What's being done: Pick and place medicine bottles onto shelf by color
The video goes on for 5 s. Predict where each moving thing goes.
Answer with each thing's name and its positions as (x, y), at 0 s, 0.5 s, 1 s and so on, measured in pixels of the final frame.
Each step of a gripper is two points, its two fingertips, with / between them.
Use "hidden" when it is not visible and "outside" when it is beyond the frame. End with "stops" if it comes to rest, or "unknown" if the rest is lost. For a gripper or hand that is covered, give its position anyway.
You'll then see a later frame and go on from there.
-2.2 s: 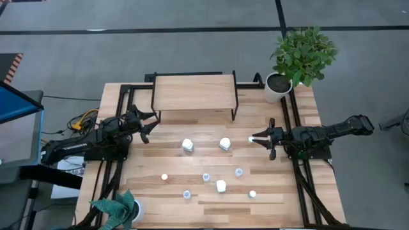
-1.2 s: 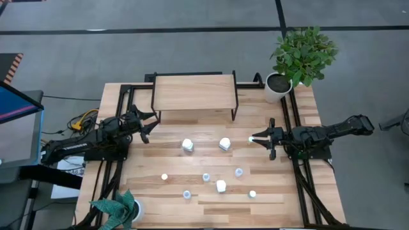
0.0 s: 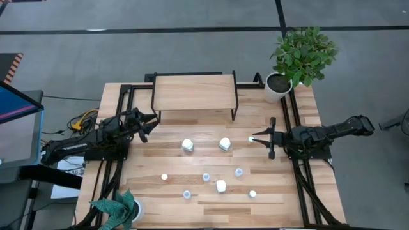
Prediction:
robot's left gripper: (158, 116)/(160, 121) (160, 120)/(161, 126) (160, 120)/(161, 127) (158, 120)/(157, 128) (149, 109)/(149, 120) (151, 111)/(151, 124) (163, 115)/(163, 127) (163, 109)/(166, 122) stops
robot's right gripper: (252, 140)/(252, 134) (252, 138)/(252, 133) (253, 133)/(254, 127) (257, 133)/(257, 122) (259, 128)/(259, 117) (255, 132)/(257, 121) (256, 142)/(259, 131) (253, 142)/(255, 132) (251, 145)/(253, 135) (250, 143)/(251, 137) (241, 137)/(242, 132)

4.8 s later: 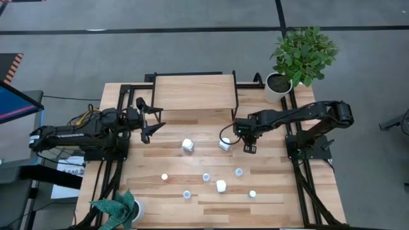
robot's right gripper: (246, 140)/(247, 136) (229, 119)/(230, 114) (216, 86)/(217, 81) (225, 87)/(226, 83) (224, 88)/(225, 81) (221, 86)/(223, 79) (228, 89)/(229, 81) (249, 118)/(251, 110) (247, 147)/(248, 140) (237, 153)/(239, 144) (230, 148)/(233, 138)

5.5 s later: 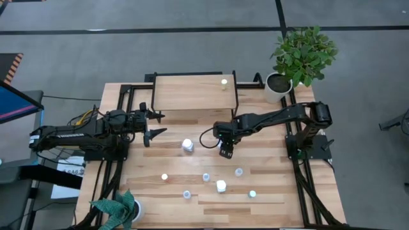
large white medicine bottle: (224, 144) (222, 144) (221, 143) (210, 132) (200, 99) (202, 82) stops
robot's right gripper: (223, 149)/(226, 140) (221, 148)/(223, 140) (220, 146)/(222, 140) (210, 137)/(212, 130) (203, 98)/(205, 90) (206, 82)/(209, 76) (202, 83)/(205, 77) (202, 84)/(205, 77) (200, 82)/(203, 73) (213, 90)/(217, 81) (240, 103)/(246, 93)

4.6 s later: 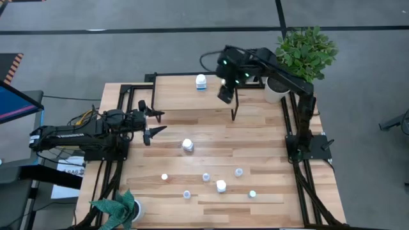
large white medicine bottle: (187, 145) (187, 145) (187, 145) (187, 145) (187, 145) (192, 131) (197, 104) (199, 93) stops
robot's left gripper: (165, 113)/(167, 126) (175, 119)/(175, 132) (181, 133)/(179, 144) (189, 138)/(186, 149) (191, 140)/(188, 149) (197, 130)/(196, 136) (197, 92)/(197, 99) (203, 86)/(204, 92) (203, 86)/(203, 93) (202, 84)/(203, 93) (203, 79)/(204, 88)
robot's right gripper: (220, 94)/(225, 86) (247, 106)/(254, 97) (260, 135)/(267, 127) stops

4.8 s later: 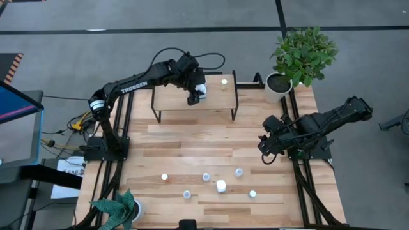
robot's left gripper: (202, 84)/(203, 93) (200, 83)/(200, 93) (197, 118)/(194, 127) (177, 134)/(174, 143) (165, 138)/(162, 147) (166, 137)/(164, 147) stops
robot's right gripper: (259, 137)/(265, 129) (259, 138)/(265, 130) (256, 156)/(261, 147) (249, 177)/(252, 166) (255, 191)/(260, 181) (255, 201)/(260, 192) (249, 195)/(255, 186) (249, 193)/(254, 187) (247, 191)/(250, 187) (224, 164)/(225, 159) (224, 113)/(226, 109)

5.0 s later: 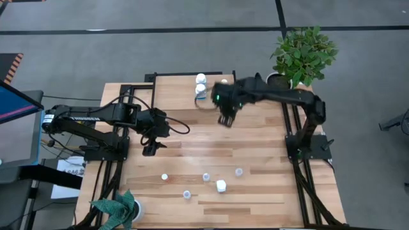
robot's left gripper: (169, 136)/(166, 146) (169, 135)/(167, 145) (171, 134)/(169, 145) (171, 134)/(169, 145) (171, 134)/(169, 145) (171, 134)/(169, 145) (167, 139)/(164, 149) (179, 151)/(176, 162) (202, 166)/(198, 177) (207, 170)/(201, 182) (210, 171)/(205, 182)
robot's right gripper: (224, 113)/(226, 109) (226, 99)/(228, 95) (224, 95)/(226, 91) (224, 94)/(226, 90) (224, 95)/(227, 89) (223, 94)/(227, 87) (234, 97)/(238, 90) (255, 118)/(259, 110) (265, 138)/(269, 130) (262, 148)/(265, 140) (261, 148)/(264, 140)

